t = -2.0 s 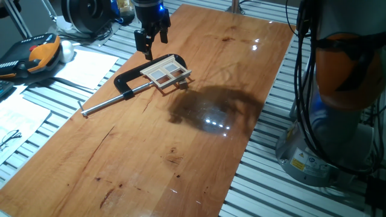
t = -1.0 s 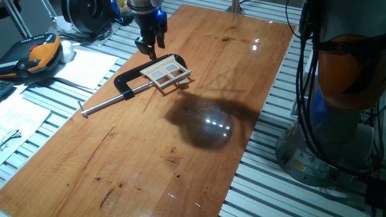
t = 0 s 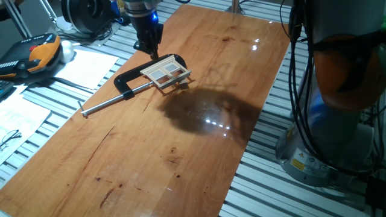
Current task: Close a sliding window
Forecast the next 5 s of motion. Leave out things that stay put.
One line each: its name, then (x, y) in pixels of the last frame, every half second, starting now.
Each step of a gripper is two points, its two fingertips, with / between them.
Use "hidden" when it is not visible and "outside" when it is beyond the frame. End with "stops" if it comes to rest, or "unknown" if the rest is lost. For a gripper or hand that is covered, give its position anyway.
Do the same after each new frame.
gripper: (155, 57)/(155, 57) (155, 59)/(155, 59) (155, 62)/(155, 62) (158, 67)/(158, 67) (159, 67)/(159, 67) stops

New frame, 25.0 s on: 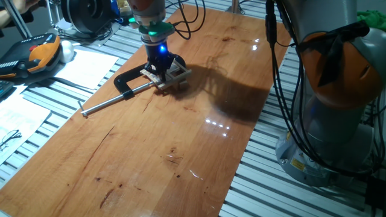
gripper: (162, 78)/(162, 78) (157, 73)/(157, 73) (156, 72)/(156, 72) (156, 72)/(156, 72) (157, 73)/(157, 73) (157, 74)/(157, 74) (158, 74)/(158, 74) (158, 75)/(158, 75) (158, 75)/(158, 75) (158, 73)/(158, 73) (162, 64)/(162, 64)

